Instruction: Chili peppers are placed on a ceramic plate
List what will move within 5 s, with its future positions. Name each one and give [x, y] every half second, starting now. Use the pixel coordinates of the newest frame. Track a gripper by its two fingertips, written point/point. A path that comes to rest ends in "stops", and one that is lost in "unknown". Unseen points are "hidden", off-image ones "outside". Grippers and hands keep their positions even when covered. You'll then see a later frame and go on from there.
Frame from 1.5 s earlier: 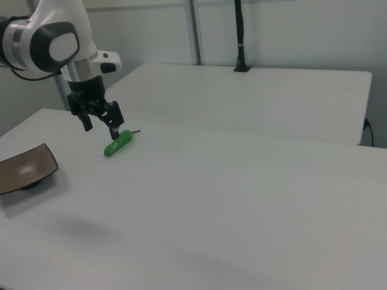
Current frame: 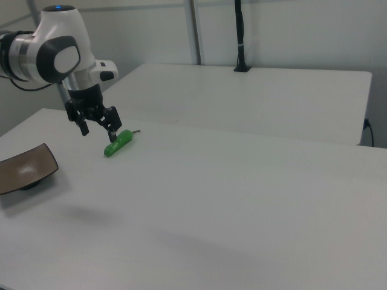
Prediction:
green chili pepper: [119, 143] [119, 143] [119, 143] [119, 143] [119, 143] [119, 143] [119, 143] [118, 142] [116, 139] [114, 130] [101, 126]
gripper: [113, 141]/[87, 135] [116, 127]/[92, 120] [118, 123]/[97, 114] [121, 124]/[102, 114] [117, 133]/[99, 122] [121, 139]/[103, 129] [123, 141]/[106, 130] [124, 146]/[107, 137] [120, 145]/[114, 142] [120, 133]/[113, 129] [113, 130]/[107, 127]

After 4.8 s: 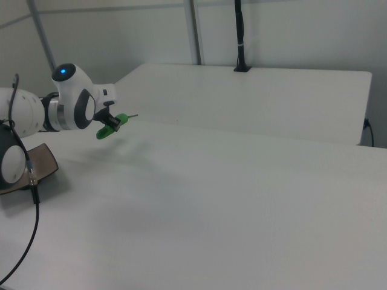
green chili pepper: [113, 126] [84, 128] [57, 130] [45, 144] [34, 158] [22, 172] stops
gripper: [117, 130]/[110, 126] [100, 131]/[93, 128] [60, 133]/[53, 130] [32, 146]/[24, 143] [25, 155]/[12, 151] [30, 154]/[7, 148] [60, 150]/[36, 149] [87, 148]/[65, 147] [108, 137]/[86, 132] [124, 137]/[101, 128] [126, 144]/[102, 136]

